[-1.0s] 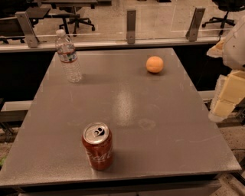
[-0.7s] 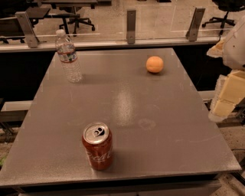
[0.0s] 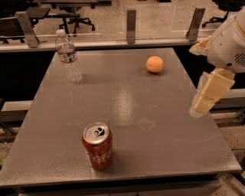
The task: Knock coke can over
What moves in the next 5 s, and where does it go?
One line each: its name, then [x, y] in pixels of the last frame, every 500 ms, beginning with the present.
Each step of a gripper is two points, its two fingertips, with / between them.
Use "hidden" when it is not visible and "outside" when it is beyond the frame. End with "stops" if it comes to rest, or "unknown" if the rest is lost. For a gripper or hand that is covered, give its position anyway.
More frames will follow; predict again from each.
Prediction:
red coke can: [98, 147] [98, 147] [98, 147] [98, 147] [98, 147] [98, 147] [98, 147] [100, 144] [104, 137] [118, 117] [134, 95]
robot gripper: [194, 114]/[191, 50] [170, 118]/[165, 52] [149, 130]/[138, 62] [133, 144]/[116, 74] [122, 158]/[101, 86] [117, 167]/[92, 94] [114, 175]/[87, 101] [101, 162]/[85, 117] [100, 148]/[90, 120] [113, 124]/[105, 99] [129, 103]/[122, 79]

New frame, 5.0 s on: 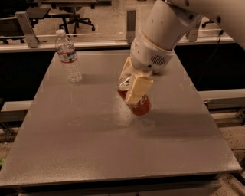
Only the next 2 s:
red coke can: [134, 95] [137, 93] [138, 93] [132, 97] [114, 101]
robot gripper: [129, 103]/[122, 79] [132, 101]/[123, 78] [133, 101]/[124, 79] [135, 107]/[121, 79] [139, 117]/[115, 70]

